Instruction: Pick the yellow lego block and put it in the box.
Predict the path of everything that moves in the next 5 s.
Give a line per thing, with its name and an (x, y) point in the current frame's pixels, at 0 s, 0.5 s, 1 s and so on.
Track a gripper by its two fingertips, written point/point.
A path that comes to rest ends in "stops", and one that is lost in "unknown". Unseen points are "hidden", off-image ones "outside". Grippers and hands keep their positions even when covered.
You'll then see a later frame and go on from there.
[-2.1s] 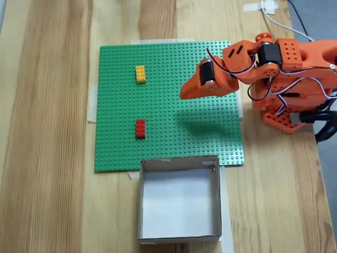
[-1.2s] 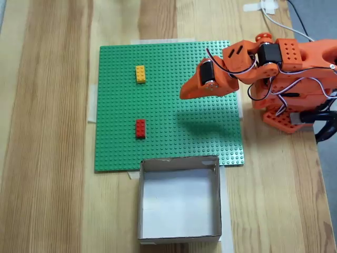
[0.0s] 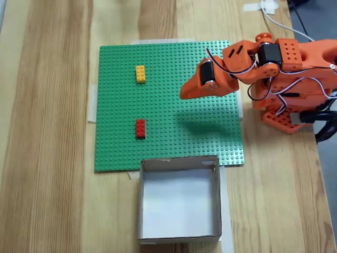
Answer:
gripper: (183, 99)/(183, 99) (183, 99)/(183, 99) (183, 99)/(183, 99) (183, 99)/(183, 99) (183, 101)/(183, 101) (185, 100)/(185, 100) (185, 91)/(185, 91) (179, 79)/(179, 79) (178, 73)/(178, 73) (173, 71)/(173, 71) (162, 70)/(162, 70)

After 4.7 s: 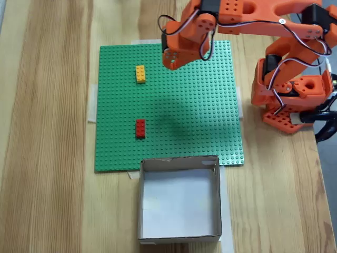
gripper: (170, 71)/(170, 71) (159, 73)/(159, 73) (152, 70)/(151, 70) (149, 67)/(145, 66) (152, 68)/(143, 67) (153, 65)/(143, 64) (152, 64)/(142, 63) (153, 68)/(140, 67) (155, 74)/(141, 75) (152, 70)/(137, 69) (150, 69)/(135, 69)

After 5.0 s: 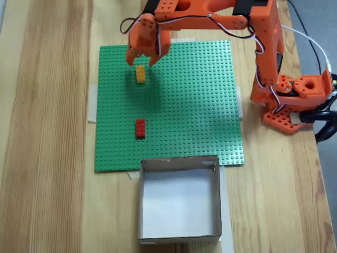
yellow lego block: (141, 74) (141, 74) (141, 74) (141, 75) (141, 75) (141, 75) (141, 75) (142, 75) (141, 79) (136, 84) (134, 88)
gripper: (150, 69)/(135, 69) (150, 70)/(135, 69) (150, 73)/(136, 73) (151, 73)/(140, 73) (148, 73)/(138, 72) (148, 73)/(137, 73) (147, 75)/(136, 74) (146, 77)/(140, 76) (146, 76)/(135, 75) (158, 78)/(140, 76) (148, 81)/(128, 77)

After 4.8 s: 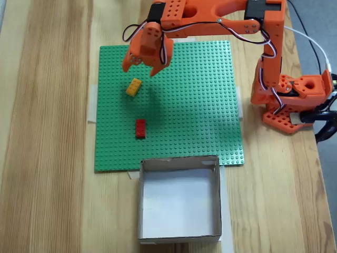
yellow lego block: (134, 87) (135, 88) (137, 89) (136, 87) (128, 81) (149, 124) (183, 192) hidden hidden (182, 216) (182, 216)
gripper: (151, 78)/(131, 74) (147, 85)/(128, 80) (145, 93)/(131, 89) (140, 93)/(134, 91) (128, 74)/(121, 72) (149, 125)/(142, 125) (178, 189)/(172, 194) (187, 205)/(182, 211) (188, 207)/(181, 215) (172, 199)/(168, 203) (138, 161)/(138, 161)

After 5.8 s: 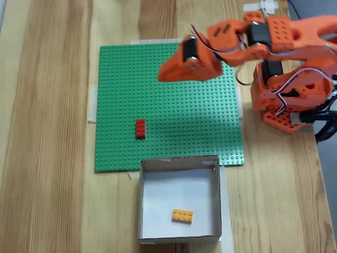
gripper: (154, 77)/(154, 77) (172, 87)/(172, 87) (183, 96)/(183, 96) stops

